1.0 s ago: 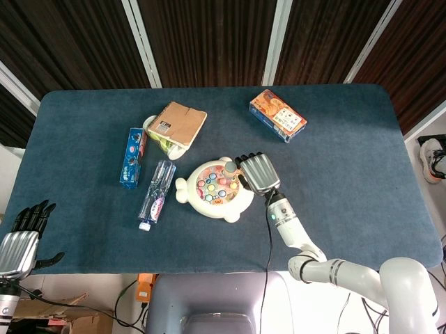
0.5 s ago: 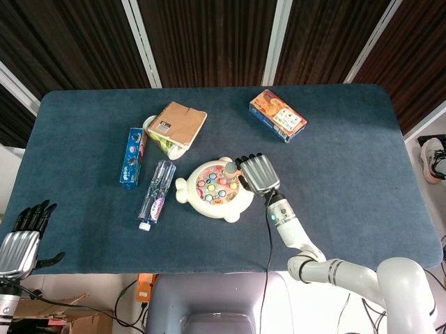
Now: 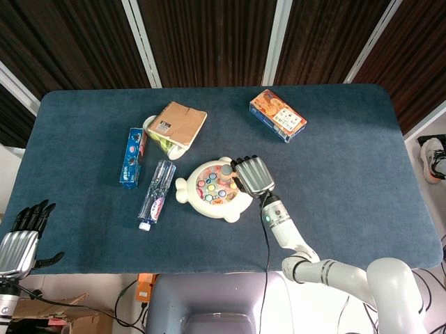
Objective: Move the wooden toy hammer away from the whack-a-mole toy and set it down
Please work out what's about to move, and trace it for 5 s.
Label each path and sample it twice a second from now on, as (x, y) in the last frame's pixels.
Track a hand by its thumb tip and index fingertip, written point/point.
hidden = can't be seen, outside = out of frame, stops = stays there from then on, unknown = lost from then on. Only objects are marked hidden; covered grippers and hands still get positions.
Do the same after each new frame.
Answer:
wooden toy hammer: (237, 175) (236, 177) (242, 175) (246, 180) (249, 179) (278, 177) (300, 184) (305, 190) (308, 191) (309, 191) (311, 195)
right robot hand: (234, 178)/(233, 167) (236, 181)/(232, 169) (241, 178)/(239, 167) (245, 184)/(242, 173) (248, 183)/(245, 172) (274, 180)/(276, 170) (296, 187)/(298, 176) (298, 193)/(302, 182) (302, 193)/(305, 182) (304, 193)/(305, 181) (307, 200)/(305, 180)

